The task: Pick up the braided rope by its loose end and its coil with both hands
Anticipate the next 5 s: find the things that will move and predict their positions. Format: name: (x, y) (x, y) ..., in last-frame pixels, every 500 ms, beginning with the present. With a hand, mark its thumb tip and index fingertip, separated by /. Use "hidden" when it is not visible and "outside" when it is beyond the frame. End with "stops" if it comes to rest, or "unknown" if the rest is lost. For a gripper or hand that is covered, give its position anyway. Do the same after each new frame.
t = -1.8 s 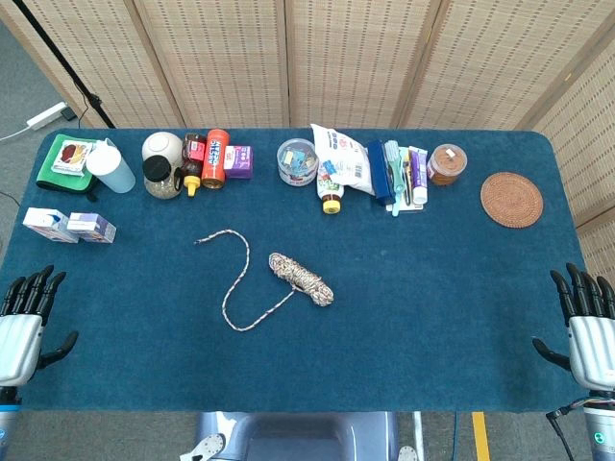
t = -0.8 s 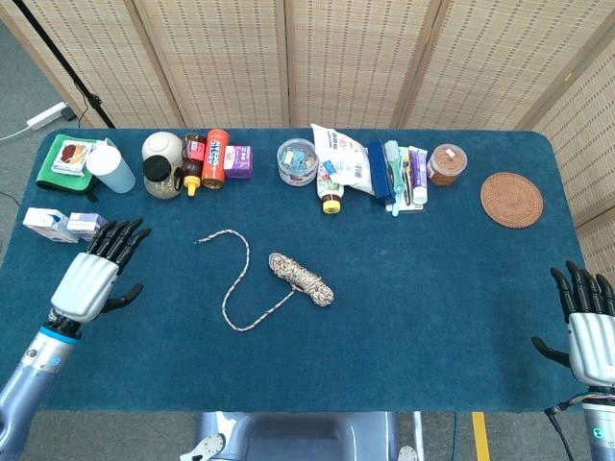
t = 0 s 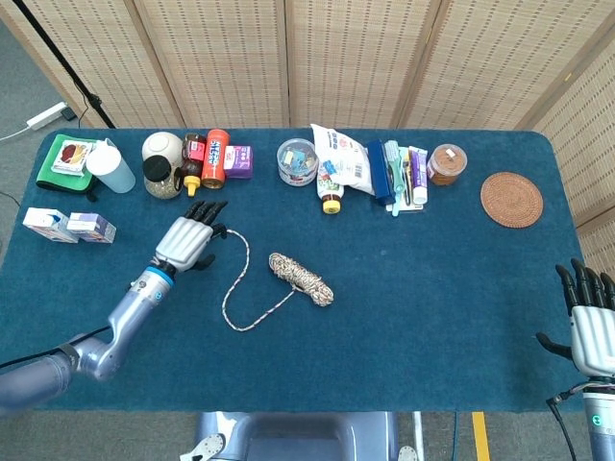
left robot hand: (213, 256)/(225, 233) (236, 255)/(247, 238) (239, 256)/(249, 241) (241, 256)/(250, 245) (242, 256)/(250, 249) (244, 257)/(250, 251) (244, 257)/(249, 253) (242, 256)/(246, 252) (233, 254)/(237, 250) (215, 251)/(220, 248) (204, 246)/(208, 242)
right robot hand: (538, 334)/(557, 266) (540, 333)/(560, 265) (542, 333)/(562, 265) (543, 332)/(564, 265) (543, 332)/(564, 265) (542, 333)/(562, 265) (541, 333)/(562, 265) (540, 334)/(560, 266) (524, 337)/(537, 269) (473, 334)/(467, 265) (409, 328)/(393, 261)

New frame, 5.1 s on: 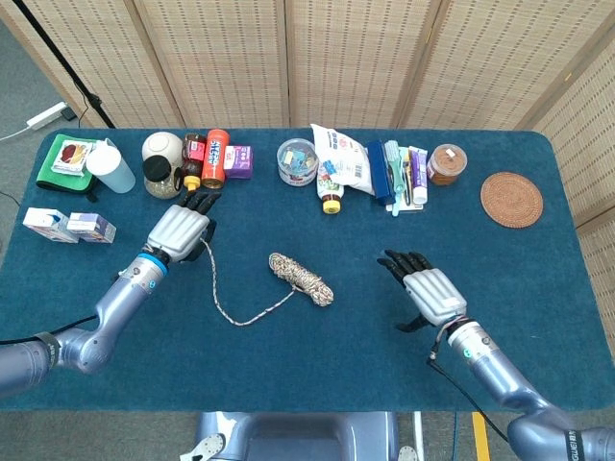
braided rope coil: (280, 279) (278, 277) (277, 275) (277, 274) (280, 266) (280, 265) (279, 267) (287, 265) (294, 262) (295, 265) (296, 271)
left robot hand: (202, 245)/(206, 241) (190, 238)/(194, 234) (181, 233)/(184, 229) (177, 229)/(180, 225) (176, 228)/(180, 224) (176, 229)/(180, 225) (171, 226)/(175, 222) (175, 227)/(180, 223) (202, 235)/(208, 230) (241, 225)/(246, 220) (278, 196)/(284, 191)
right robot hand: (397, 327)/(379, 260) (357, 322)/(340, 257) (326, 320)/(308, 257) (318, 310)/(301, 251) (320, 293)/(305, 234) (320, 291)/(306, 235) (318, 289)/(310, 256) (324, 282)/(319, 255) (329, 276)/(323, 249) (325, 281)/(318, 254) (319, 292)/(310, 265)

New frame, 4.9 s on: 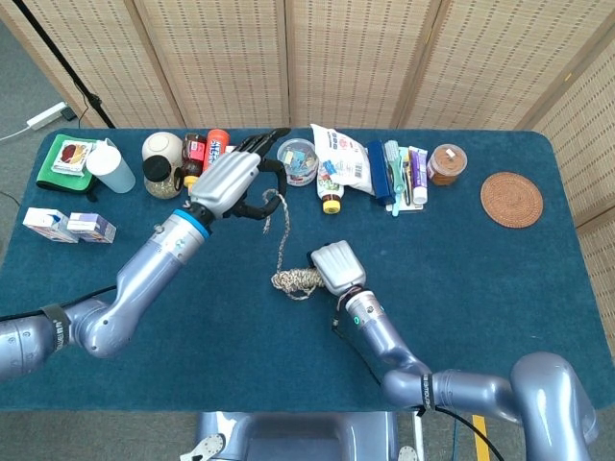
braided rope coil: (297, 270) (294, 277) (290, 284) (300, 263) (320, 225) (346, 202) (363, 201) (366, 206) (357, 224) (346, 243) (325, 263)
left robot hand: (277, 200)/(283, 195) (283, 181)/(288, 176) (281, 181)/(285, 176) (269, 199)/(273, 194) (258, 221)/(263, 216) (258, 245)/(263, 240) (258, 256)/(263, 252) (265, 264)/(270, 260) (291, 267)/(296, 263) (316, 247)/(322, 242) (308, 228)/(312, 223)
right robot hand: (319, 290)/(310, 263) (316, 299)/(306, 273) (308, 304)/(299, 278) (310, 281)/(308, 252) (327, 241)/(332, 212) (354, 218)/(365, 195) (373, 214)/(384, 194) (378, 219)/(389, 198) (373, 231)/(379, 206) (358, 254)/(362, 227) (338, 274)/(338, 248)

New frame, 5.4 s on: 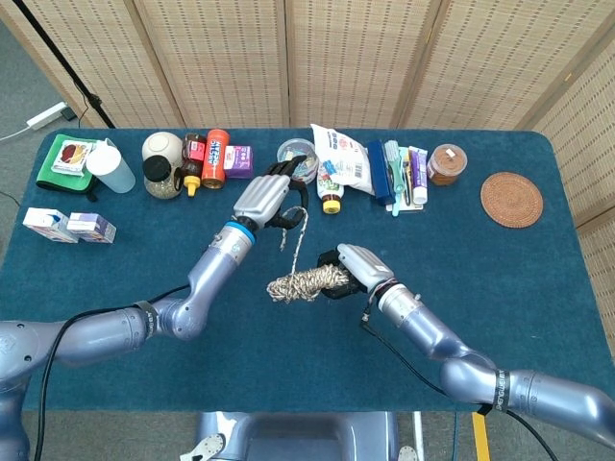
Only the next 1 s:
braided rope coil: (308, 279) (307, 265) (317, 260)
left robot hand: (301, 213)/(305, 207) (291, 220)/(296, 215) (283, 229)/(292, 188)
right robot hand: (322, 291)/(319, 265) (319, 277)/(318, 250) (327, 270)/(327, 242)

